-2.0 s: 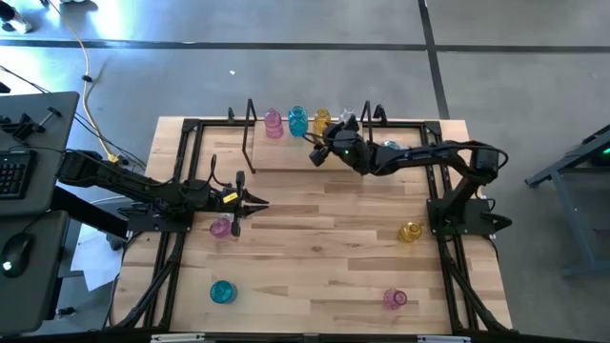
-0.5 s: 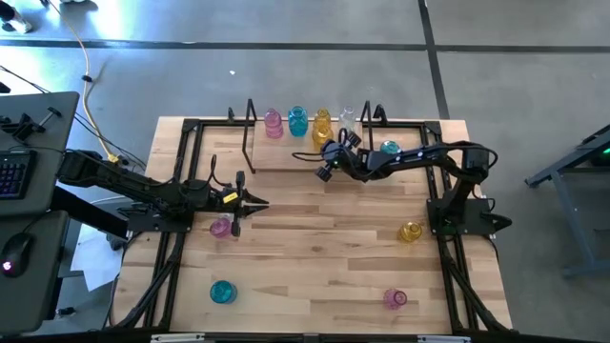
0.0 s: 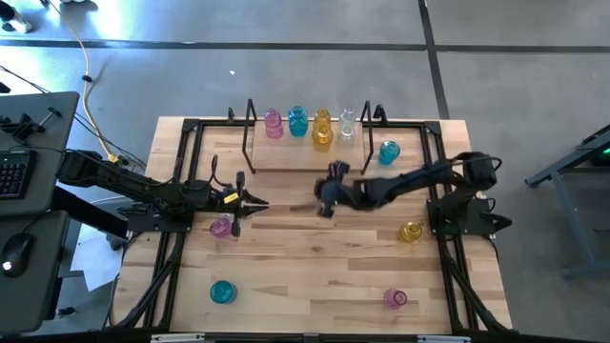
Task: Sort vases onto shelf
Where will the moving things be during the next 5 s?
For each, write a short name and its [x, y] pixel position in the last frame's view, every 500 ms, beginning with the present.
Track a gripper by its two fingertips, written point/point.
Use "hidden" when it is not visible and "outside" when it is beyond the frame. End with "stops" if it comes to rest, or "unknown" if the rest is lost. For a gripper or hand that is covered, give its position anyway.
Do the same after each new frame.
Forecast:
teal glass vase: [223, 293] [223, 293] [223, 293] [223, 293] [223, 293] [223, 293] [223, 293] [221, 294] [245, 273] [275, 209] [294, 167]
robot's left gripper: [269, 205]/[269, 207] [268, 213]/[268, 215] [256, 246]/[255, 248] [227, 275]/[226, 278] [227, 277]/[223, 286] [223, 277]/[219, 286] [223, 281]/[219, 291] [222, 288]/[219, 295] [242, 268]/[242, 269] [274, 203]/[274, 204] [295, 150]/[295, 151]
robot's right gripper: [317, 182]/[318, 181] [308, 226]/[308, 225] [317, 224]/[317, 223] stops

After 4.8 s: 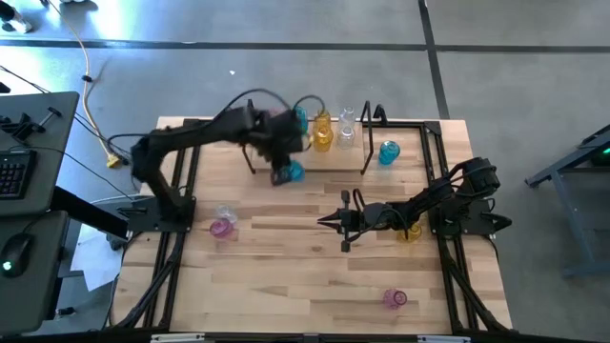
teal glass vase: [293, 171] [295, 161] [298, 151] [298, 149] [298, 149] [298, 149] [298, 149] [298, 147] [299, 142] [300, 138] [302, 135]
robot's left gripper: [288, 165]/[289, 165] [294, 142]/[294, 142] [296, 137]/[296, 137] [295, 133]/[297, 137] [295, 126]/[296, 130] [291, 146]/[292, 146] [267, 168]/[267, 168] stops
robot's right gripper: [318, 222]/[318, 221] [318, 222]/[318, 221] [318, 223]/[318, 222] [318, 223]/[318, 222] [319, 223]/[319, 222] [320, 217]/[320, 216] [300, 181]/[300, 180] [295, 158]/[295, 157] [298, 150]/[298, 149] [298, 147]/[298, 146] [298, 144]/[299, 144]

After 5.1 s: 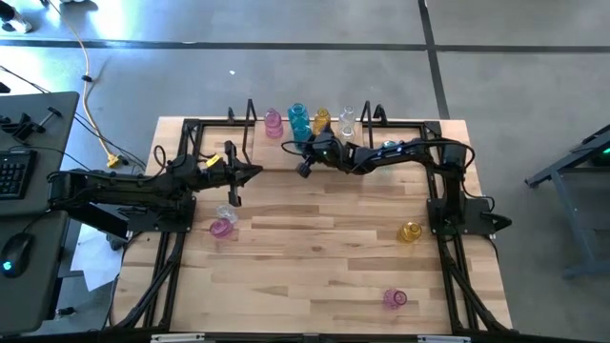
robot's right gripper: [297, 146]/[298, 145] [298, 139]/[299, 137] [294, 108]/[305, 98] [294, 107]/[306, 97] [292, 109]/[304, 100] [290, 113]/[301, 103] [291, 113]/[300, 105] [292, 112]/[301, 105] [293, 109]/[303, 104] stops

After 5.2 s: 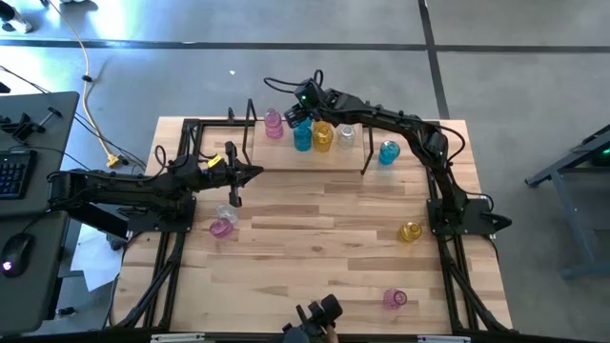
robot's left gripper: [264, 169]/[264, 169] [264, 169]/[264, 169] [264, 169]/[264, 169] [264, 169]/[264, 169] [264, 169]/[264, 169] [264, 169]/[264, 169] [264, 169]/[264, 169] [259, 167]/[259, 168] [242, 168]/[242, 169] [221, 165]/[221, 165] [222, 167]/[222, 167]

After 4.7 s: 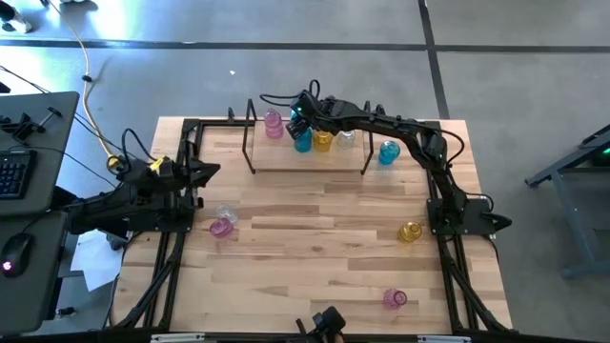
robot's left gripper: [221, 166]/[221, 166] [223, 168]/[223, 168] [224, 169]/[224, 170] [224, 169]/[224, 170] [224, 169]/[224, 170] [224, 169]/[224, 170] [225, 174]/[225, 175] [235, 181]/[235, 181] stops
robot's right gripper: [299, 120]/[311, 112] [294, 124]/[303, 115] [308, 148]/[309, 146] [311, 142]/[311, 142] [310, 141]/[310, 141] [307, 143]/[307, 143] [299, 184]/[299, 184] [341, 235]/[341, 235] [391, 271]/[394, 268] [405, 291]/[414, 284] [400, 293]/[408, 286]

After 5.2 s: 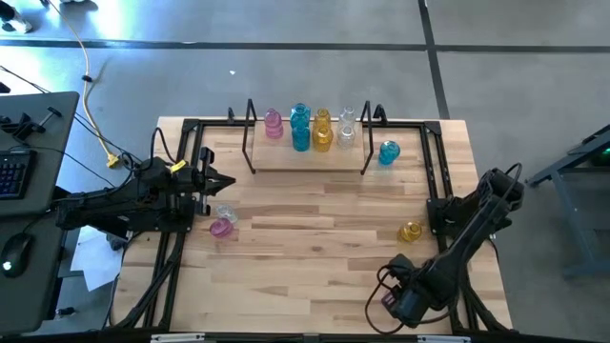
pink glass vase: [394, 299] hidden hidden [311, 205] [302, 194] [303, 197] stops
robot's left gripper: [236, 180]/[236, 181] [237, 180]/[236, 181] [237, 180]/[237, 181] [237, 181]/[237, 181] [237, 181]/[237, 181] [237, 181]/[237, 181] [237, 181]/[237, 181] [237, 181]/[237, 182] [239, 183]/[239, 183] [240, 190]/[240, 191] [263, 193]/[263, 194]
robot's right gripper: [401, 294]/[409, 287] [398, 297]/[403, 292] [364, 266]/[364, 266] [315, 206]/[315, 206] [304, 193]/[304, 192] [305, 196]/[305, 195] [306, 196]/[307, 195] [305, 195]/[307, 190] [314, 186]/[314, 184] [308, 190]/[308, 190] [332, 187]/[332, 187]

